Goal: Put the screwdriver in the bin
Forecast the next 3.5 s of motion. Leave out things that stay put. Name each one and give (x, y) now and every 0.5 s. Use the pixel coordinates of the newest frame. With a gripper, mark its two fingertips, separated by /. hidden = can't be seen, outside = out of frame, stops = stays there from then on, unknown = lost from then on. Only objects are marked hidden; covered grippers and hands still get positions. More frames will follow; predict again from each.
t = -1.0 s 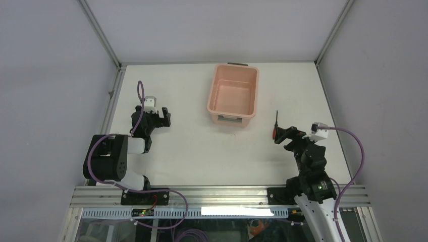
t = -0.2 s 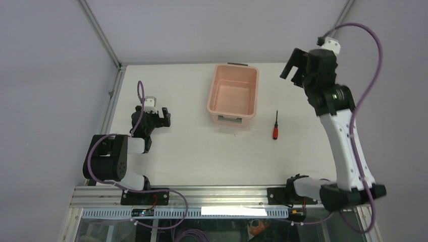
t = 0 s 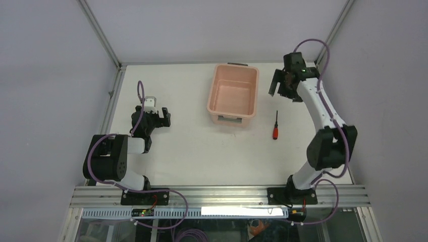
red-handled screwdriver: (276, 127) (276, 116) (278, 89) (243, 82) (232, 101) (231, 107) stops
robot's right gripper: (275, 94)/(293, 99) (274, 129)/(277, 129) (283, 94)/(283, 94) (229, 77)/(230, 77) (231, 109)/(232, 109) (227, 110)/(239, 110) (225, 84)/(245, 84) (273, 98)/(293, 100)

